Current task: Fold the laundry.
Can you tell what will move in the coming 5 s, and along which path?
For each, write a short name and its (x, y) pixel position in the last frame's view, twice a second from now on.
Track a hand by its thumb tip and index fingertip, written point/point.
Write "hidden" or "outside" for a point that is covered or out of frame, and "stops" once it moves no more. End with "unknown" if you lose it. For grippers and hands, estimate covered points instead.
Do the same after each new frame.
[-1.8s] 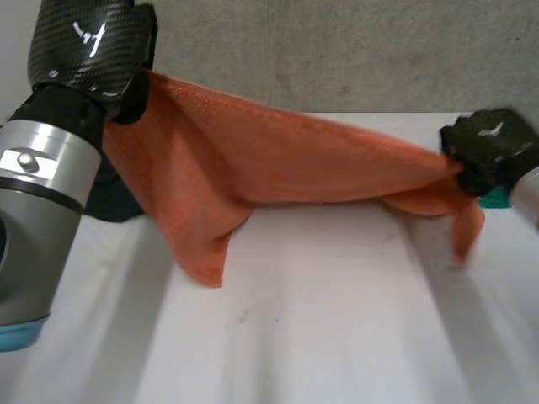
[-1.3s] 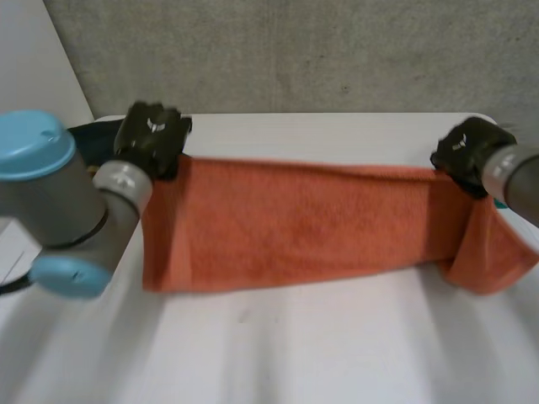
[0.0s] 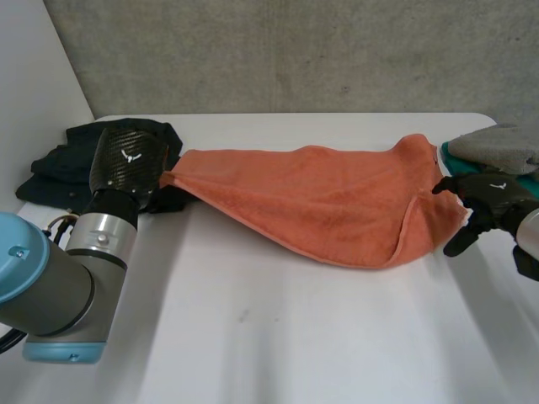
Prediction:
orange towel: (333, 198) (331, 198) (329, 197) (325, 202) (319, 234) (311, 230) (277, 198) (290, 189) (288, 93) (298, 226) (304, 239)
left robot hand: (160, 187)/(166, 171) (160, 190)/(167, 174) (158, 193)/(164, 177) (142, 196)/(147, 181) (113, 216)/(118, 199) (97, 202)/(103, 184) (34, 115)/(38, 93) (119, 104)/(125, 86) (109, 85)/(109, 64) (130, 261)/(146, 240) (146, 231)/(163, 208)
right robot hand: (447, 252)/(434, 191) (454, 224)/(420, 171) (429, 214)/(401, 177) (442, 206)/(426, 189) (476, 255)/(466, 237) (472, 260)/(459, 240) outside (502, 108)/(493, 89) (511, 72)/(508, 52) (515, 247)/(505, 229) (507, 240)/(497, 226)

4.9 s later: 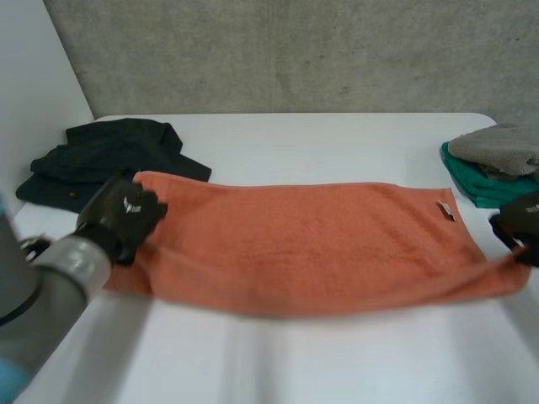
orange towel: (303, 247) (305, 206) (302, 215) (302, 215) (360, 229) (340, 234) (310, 234) (308, 233) stops
left robot hand: (139, 247)/(158, 223) (174, 167)/(182, 150) (179, 160)/(190, 94) (181, 215)/(195, 139) (173, 215)/(188, 135) (165, 215)/(181, 132) (181, 217)/(198, 136) (213, 220)/(231, 142) (245, 224)/(265, 149) (261, 229)/(281, 162) (205, 206)/(219, 144)
right robot hand: (519, 257)/(510, 244) (461, 171)/(448, 151) (460, 189)/(447, 123) (461, 242)/(455, 219) (514, 197)/(504, 176) (358, 218)/(342, 198) (268, 252)/(248, 226) (314, 265)/(293, 228) (360, 278)/(338, 231) (378, 283)/(356, 231) (378, 279)/(357, 230)

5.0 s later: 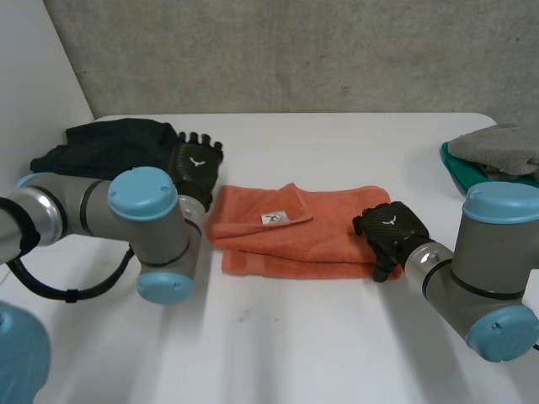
orange towel: (305, 232) (305, 232) (305, 231) (306, 232) (312, 238) (319, 244) (319, 245) (317, 245) (316, 246) (311, 232) (329, 210)
left robot hand: (205, 206)/(219, 144) (248, 226)/(269, 158) (240, 226)/(258, 158) (237, 223)/(253, 155) (254, 213)/(269, 136) (270, 202)/(286, 117) (273, 204)/(294, 118) (271, 208)/(300, 123) (269, 213)/(307, 129) (267, 217)/(303, 134) (265, 219)/(299, 136)
right robot hand: (378, 279)/(357, 230) (378, 281)/(356, 231) (378, 273)/(363, 234) (377, 262)/(366, 228) (371, 244)/(356, 191) (364, 225)/(346, 154) (358, 243)/(336, 168) (351, 270)/(325, 195) (344, 297)/(314, 221) (335, 270)/(314, 216) (351, 231)/(336, 193)

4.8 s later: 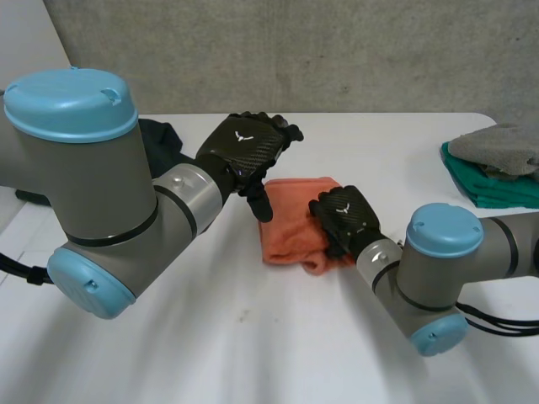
orange towel: (308, 223) (360, 190) (451, 67) (495, 122) (517, 146) (517, 141) stops
left robot hand: (266, 220)/(301, 137) (263, 217)/(296, 135) (263, 206)/(294, 122) (266, 208)/(296, 124) (268, 210)/(298, 126) (270, 210)/(302, 125) (237, 162)/(257, 72) (164, 179)/(175, 129) (122, 160)/(131, 137) (173, 173)/(189, 114) (126, 183)/(135, 164)
right robot hand: (329, 253)/(313, 212) (383, 197)/(370, 165) (472, 67)/(470, 35) (518, 142)/(516, 107) outside outside outside outside (401, 242)/(374, 166) (429, 233)/(409, 156) (427, 236)/(408, 160)

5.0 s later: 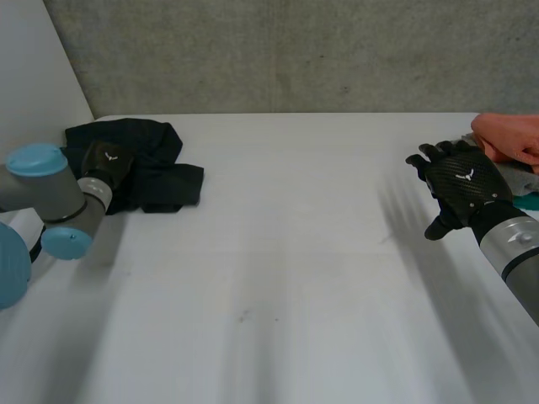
black shorts: (115, 168) (120, 168) (122, 168) (120, 172) (179, 173) (257, 244) (255, 240) (267, 261) (269, 265) (239, 181) (281, 201)
left robot hand: (126, 183)/(135, 164) (273, 241)/(289, 184) (192, 200)/(200, 136) (132, 177)/(140, 160) (200, 156)/(210, 135) (310, 251)/(327, 172) (192, 210)/(207, 135) (174, 215)/(185, 142) (170, 220)/(181, 149) (140, 181)/(136, 104) (132, 162)/(122, 76)
right robot hand: (427, 236)/(408, 160) (444, 218)/(429, 141) (448, 218)/(434, 141) (443, 227)/(428, 152) (446, 226)/(430, 151) (446, 226)/(430, 151) (349, 269)/(308, 180) (258, 343)/(221, 286) (247, 362)/(213, 328) (188, 106)/(163, 77) (317, 131)/(302, 102)

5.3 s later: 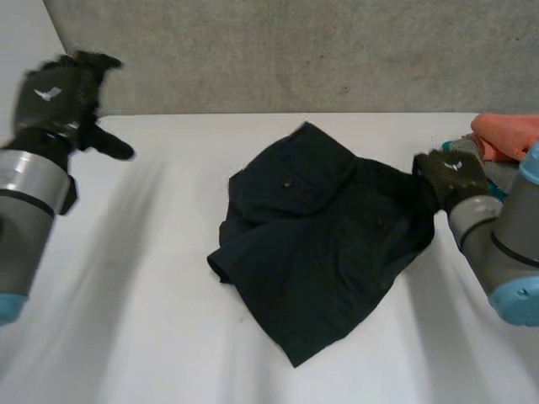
black shorts: (318, 232) (328, 244) (330, 246) (322, 236) (307, 193) (286, 105) (298, 207) (301, 238) (301, 242) (300, 227) (299, 212)
left robot hand: (131, 155)/(120, 64) (239, 278)/(262, 197) (296, 353)/(324, 284) (286, 308)/(304, 280) (269, 244)/(282, 221) outside (204, 123)/(203, 42) (213, 216)/(218, 134) (227, 370)/(244, 288) (217, 301)/(232, 245) (206, 231)/(221, 202)
right robot hand: (425, 198)/(416, 168) (459, 236)/(418, 178) (466, 259)/(422, 196) (460, 260)/(423, 205) (436, 241)/(425, 215) outside (376, 139)/(360, 69) (394, 199)/(370, 136) (424, 298)/(387, 247) (434, 258)/(406, 219) (445, 217)/(425, 192)

